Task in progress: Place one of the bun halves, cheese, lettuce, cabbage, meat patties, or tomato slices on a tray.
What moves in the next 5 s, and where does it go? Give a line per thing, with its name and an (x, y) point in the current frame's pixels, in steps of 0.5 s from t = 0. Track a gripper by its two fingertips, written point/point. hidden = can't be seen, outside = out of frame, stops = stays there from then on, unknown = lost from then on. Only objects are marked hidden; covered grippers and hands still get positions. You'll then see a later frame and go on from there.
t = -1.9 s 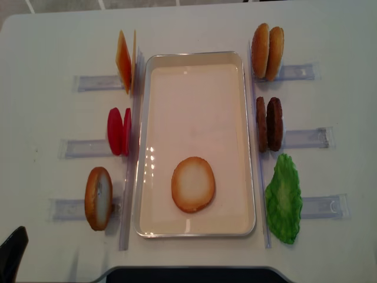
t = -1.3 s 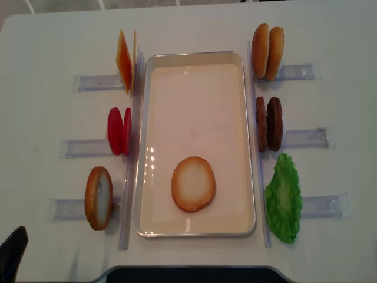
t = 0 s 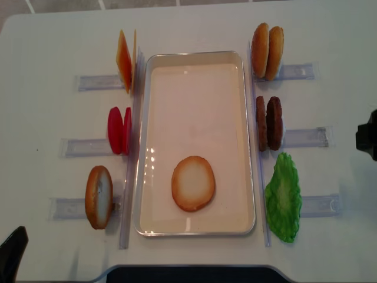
green lettuce leaf: (287, 196) (287, 196) (287, 196) (287, 196) (287, 196) (287, 196) (280, 194) (271, 186) (262, 177) (250, 170) (218, 172)
right gripper: outside outside outside (309, 184)/(336, 184) (273, 187)/(299, 187) (273, 188)/(296, 188) (282, 184)/(287, 185) (273, 174)/(278, 176) (264, 164)/(269, 166) (252, 155)/(257, 158) (220, 158)/(225, 161)

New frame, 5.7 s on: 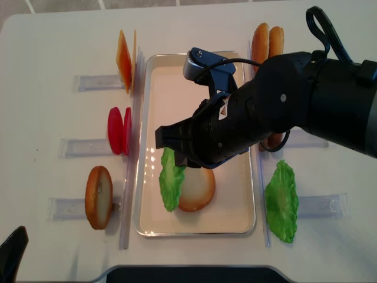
green lettuce leaf: (172, 174) (176, 179) (177, 181) (179, 182) (181, 183) (182, 185) (185, 188) stops
right gripper: (173, 162)/(178, 165) (174, 169)/(179, 172) (178, 169)/(183, 172) (182, 169)/(186, 172) (186, 169)/(190, 173) (187, 171)/(200, 173) (190, 173)/(215, 172) (208, 157)/(237, 155) (224, 139)/(254, 131) (273, 85)/(306, 81) outside

